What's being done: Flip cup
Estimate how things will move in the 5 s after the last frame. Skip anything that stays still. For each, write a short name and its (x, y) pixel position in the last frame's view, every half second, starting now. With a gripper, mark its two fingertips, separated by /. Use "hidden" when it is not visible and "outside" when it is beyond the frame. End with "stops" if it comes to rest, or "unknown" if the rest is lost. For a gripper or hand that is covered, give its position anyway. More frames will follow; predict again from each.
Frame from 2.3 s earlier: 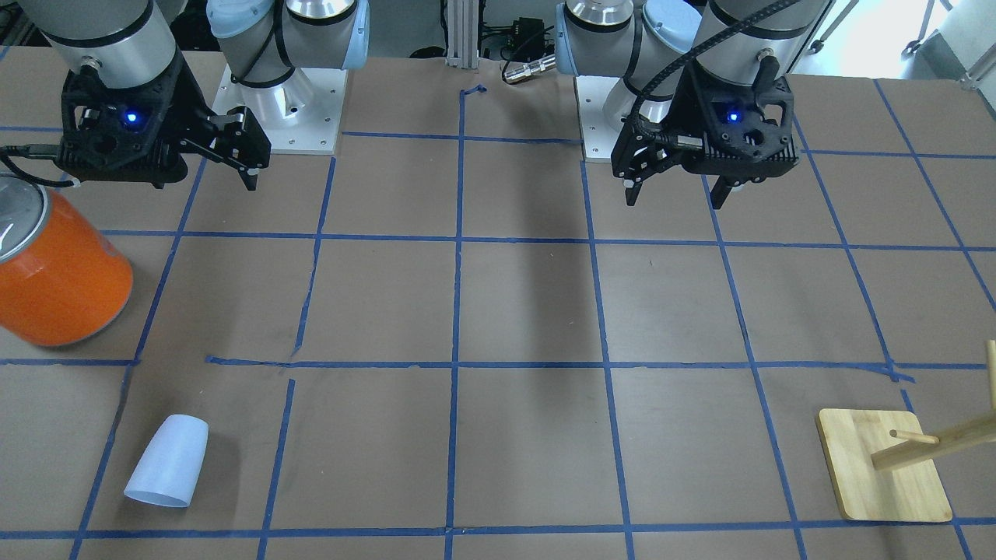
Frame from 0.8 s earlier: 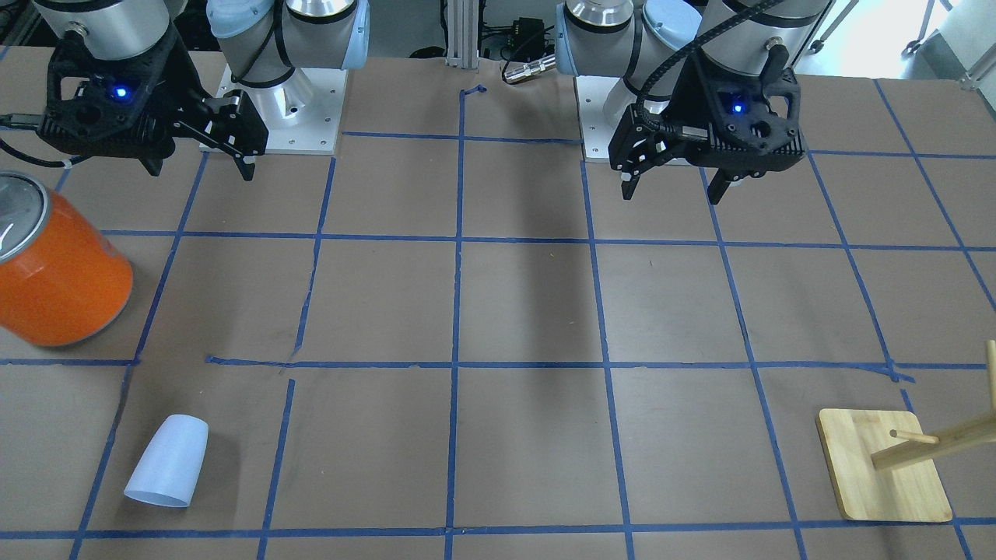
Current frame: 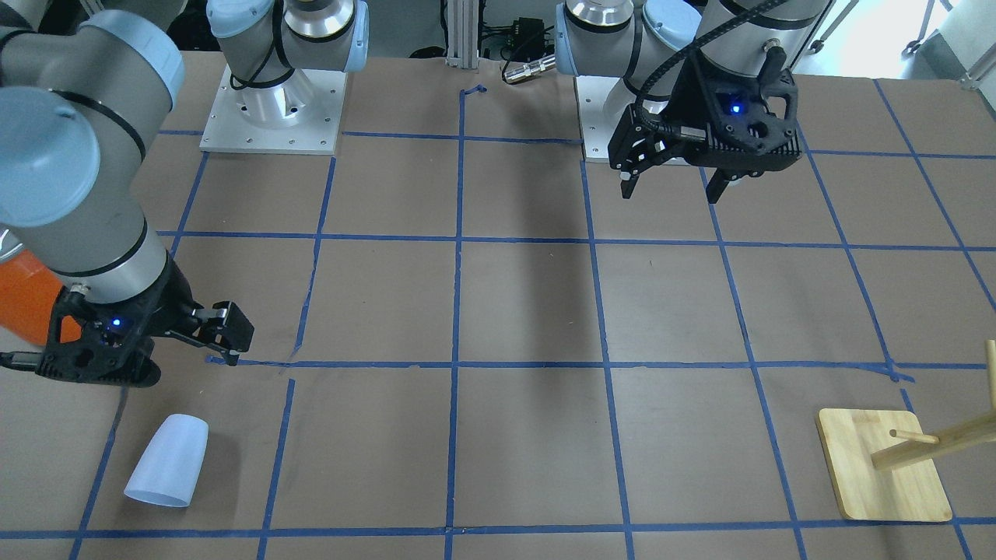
light blue cup: (168, 462) (168, 462) (168, 462) (163, 462) (167, 463) (228, 469) (289, 475) (359, 463) (435, 440) (483, 424) (498, 415)
robot's right gripper: (231, 357)/(152, 351) (172, 405)/(99, 395) (183, 447)/(115, 438) (202, 457)/(139, 450) (194, 471)/(133, 464) (177, 483)/(119, 480) (288, 459)/(231, 484) (388, 440)/(352, 483) (461, 425)/(442, 471) (502, 401)/(496, 445) (520, 388)/(518, 430)

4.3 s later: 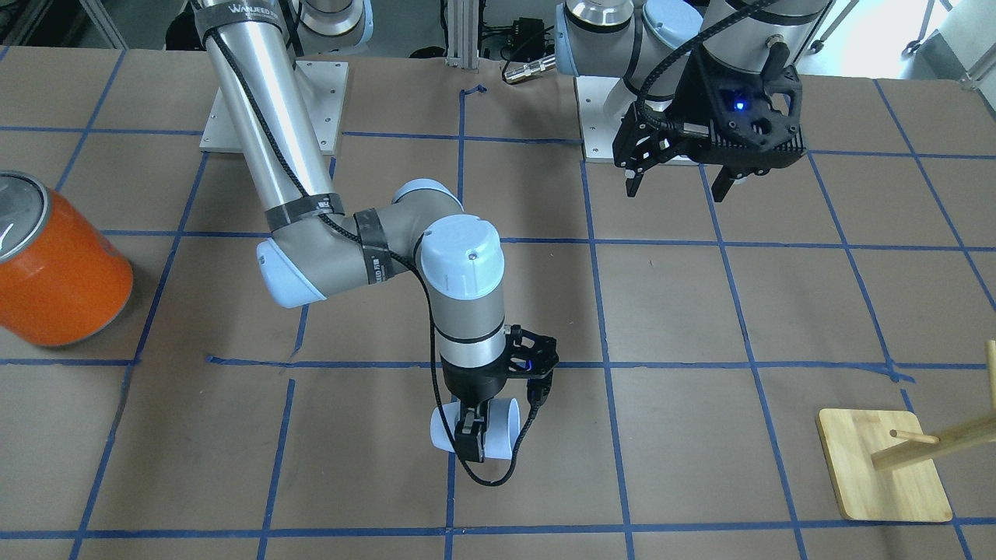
light blue cup: (476, 428) (491, 419) (507, 410) (519, 404) (524, 408) (528, 411) (528, 411) (528, 411) (536, 415) (543, 419) (554, 424)
robot's left gripper: (710, 198)/(632, 193) (711, 197)/(633, 192) (712, 195)/(633, 191) (713, 192)/(634, 187) (723, 202)/(645, 199) (733, 274)/(661, 271) (661, 367)/(602, 353) (582, 386)/(538, 371) (541, 392)/(512, 382) (525, 390)/(518, 388) (540, 410)/(537, 410)
robot's right gripper: (485, 413)/(475, 458) (514, 394)/(511, 437) (523, 386)/(522, 428) (525, 384)/(524, 428) (528, 383)/(522, 434) (472, 402)/(424, 446) (312, 386)/(235, 400) (260, 298)/(177, 300) (256, 268)/(173, 267) (251, 318)/(168, 317) (249, 283)/(165, 281)

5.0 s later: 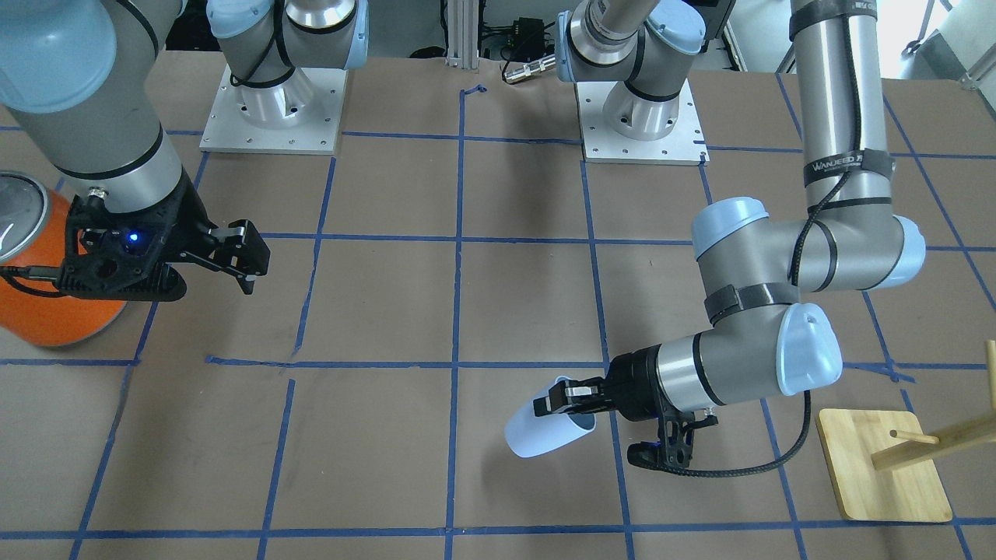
light blue cup: (549, 423) (614, 436) (678, 448) (710, 454) stops
robot's left gripper: (537, 408)/(535, 408) (625, 439)/(622, 439) (698, 436)/(694, 435) (701, 432)/(689, 429) (736, 431)/(671, 413) (715, 365)/(637, 348) (695, 259)/(615, 248) (694, 239)/(614, 232) (681, 215)/(603, 210) (679, 203)/(603, 199) (680, 202)/(604, 198)
robot's right gripper: (248, 287)/(164, 285) (253, 236)/(170, 235) (267, 210)/(186, 211) (287, 214)/(210, 217) (287, 215)/(211, 218) (286, 215)/(210, 218) (283, 211)/(206, 213) (278, 209)/(202, 211) (272, 209)/(196, 210) (265, 210)/(187, 210) (260, 210)/(182, 209)

